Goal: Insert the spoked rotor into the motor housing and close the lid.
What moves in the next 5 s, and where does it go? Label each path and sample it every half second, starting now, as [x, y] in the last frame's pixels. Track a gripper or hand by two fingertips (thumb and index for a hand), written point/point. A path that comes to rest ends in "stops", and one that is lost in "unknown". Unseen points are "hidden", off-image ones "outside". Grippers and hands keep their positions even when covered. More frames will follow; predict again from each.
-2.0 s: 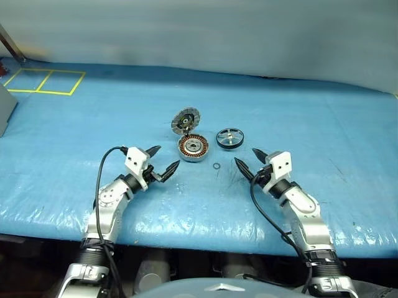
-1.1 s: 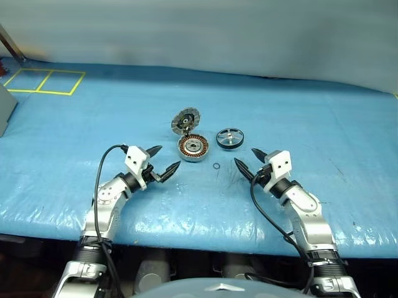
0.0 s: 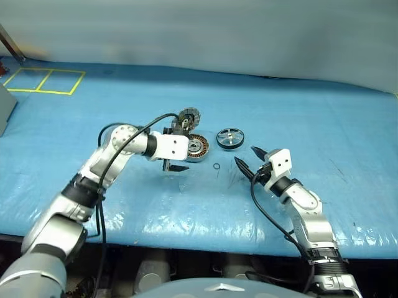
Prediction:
motor housing with copper coils: [193, 148] [193, 148] [193, 148] [193, 148] [193, 148] [188, 160] [187, 173] [190, 179] [193, 181] stops
round metal motor lid: [186, 121] [186, 121] [186, 121] [187, 122] [187, 122] [182, 132] [182, 143] [187, 149] [191, 151] stops
left gripper: [192, 136]/[190, 168] [203, 137]/[181, 155] [203, 140]/[180, 158] [202, 142]/[181, 160] [195, 148]/[185, 158] [188, 160]/[178, 169] [184, 171]/[176, 180] [186, 174]/[177, 185] [185, 167]/[175, 190] [182, 166]/[183, 197] [165, 163]/[178, 184]
right gripper: [234, 156]/[251, 147] [233, 155]/[250, 144] [234, 155]/[251, 144] [234, 155]/[251, 143] [234, 155]/[251, 143] [234, 156]/[251, 145] [233, 157]/[251, 147] [231, 157]/[249, 147] [229, 156]/[246, 147] [222, 163]/[238, 153] [220, 169]/[236, 159]

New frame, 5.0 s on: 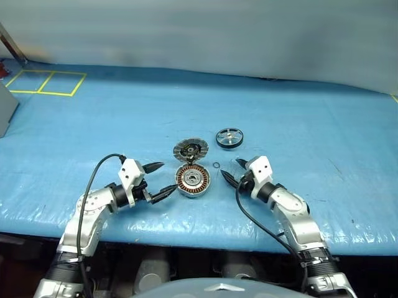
small dark ring washer: [216, 166] [216, 166] [218, 164] [218, 166] [194, 175] [193, 178] stops
left gripper: [165, 163]/[178, 184] [164, 161]/[178, 183] [163, 163]/[177, 184] [167, 166]/[178, 191] stops
right gripper: [220, 169]/[236, 159] [211, 167]/[225, 156] [214, 165]/[220, 160] [215, 168]/[220, 163] [190, 178]/[195, 171] [190, 181]/[194, 174] [190, 181]/[194, 174] [189, 181]/[193, 174] [188, 181]/[193, 174] [185, 184]/[193, 170] [186, 180]/[192, 169]
human hand: outside outside outside outside outside [342, 230]/[339, 210] [339, 235]/[337, 213] [338, 237]/[336, 214] [338, 237]/[336, 214] [340, 235]/[337, 214] [339, 219]/[336, 205]

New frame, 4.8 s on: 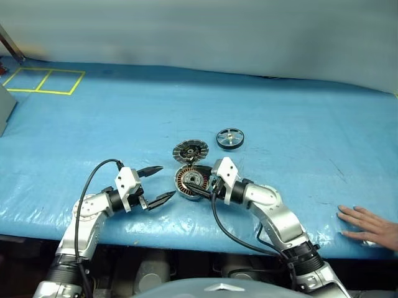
right gripper: [183, 183]/[192, 167] [190, 176]/[193, 173] [187, 178]/[189, 174] [188, 178]/[190, 174] [191, 178]/[193, 173] stops
human hand: [341, 233]/[337, 214] [336, 197]/[334, 191] [336, 191]/[333, 185] stops

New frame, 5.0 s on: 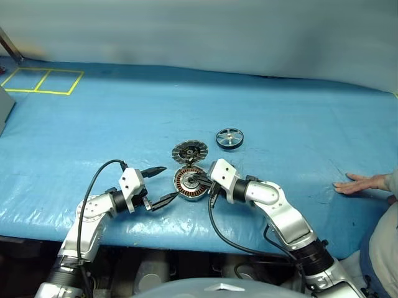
human hand: [336, 190]/[333, 184] [336, 190]/[333, 184] [336, 190]/[334, 184] [336, 190]/[334, 185] [337, 190]/[334, 185] [337, 191]/[335, 185] [322, 181]/[317, 174] [310, 176]/[302, 167] [310, 185]/[303, 169] stops

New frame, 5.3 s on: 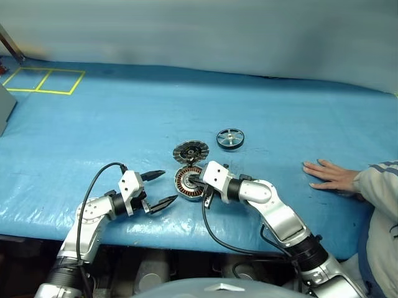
spoked rotor: [230, 138] [230, 138] [231, 136] [223, 133] [164, 163] [164, 165] [164, 165] [165, 165] [165, 164] [166, 162] [169, 156]
left gripper: [166, 171]/[178, 196] [164, 171]/[178, 194] [163, 170]/[177, 192] [161, 170]/[175, 193] [157, 172]/[173, 194] [157, 167]/[164, 188] [162, 159]/[160, 178] [167, 152]/[156, 171] [168, 155]/[153, 172] [168, 155]/[156, 171] [168, 156]/[160, 168]
right gripper: [188, 179]/[191, 175] [210, 163]/[213, 159] [233, 144]/[237, 138] [232, 145]/[239, 138] [231, 151]/[236, 144] [228, 157]/[234, 151] [228, 164]/[234, 158] [228, 171]/[234, 165] [230, 174]/[235, 168] stops
human hand: [310, 185]/[303, 169] [297, 173]/[285, 161] [240, 125]/[214, 131] [227, 135]/[214, 140] [157, 173]/[144, 167] outside outside outside outside outside outside

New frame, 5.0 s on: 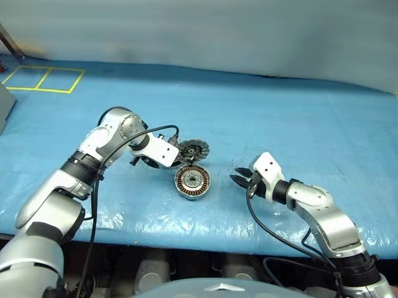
spoked rotor: [169, 156] [170, 153] [170, 154] [170, 159] [168, 162] [162, 163] [152, 165] [163, 169] [180, 167] [189, 175] [190, 175]
left gripper: [168, 156]/[160, 168] [170, 149]/[164, 157] [170, 150]/[164, 159] [170, 155]/[164, 164] [168, 157]/[164, 165] [161, 158]/[159, 164] [150, 162]/[149, 168] [159, 167]/[158, 173] [177, 166]/[175, 172] [186, 173]/[184, 178] [187, 173]/[184, 178]
right gripper: [229, 175]/[234, 169] [228, 175]/[233, 169] [228, 173]/[233, 167] [228, 173]/[233, 167] [227, 173]/[232, 166] [227, 172]/[232, 165] [225, 174]/[230, 168] [219, 181]/[224, 175] [215, 185]/[220, 179] stops

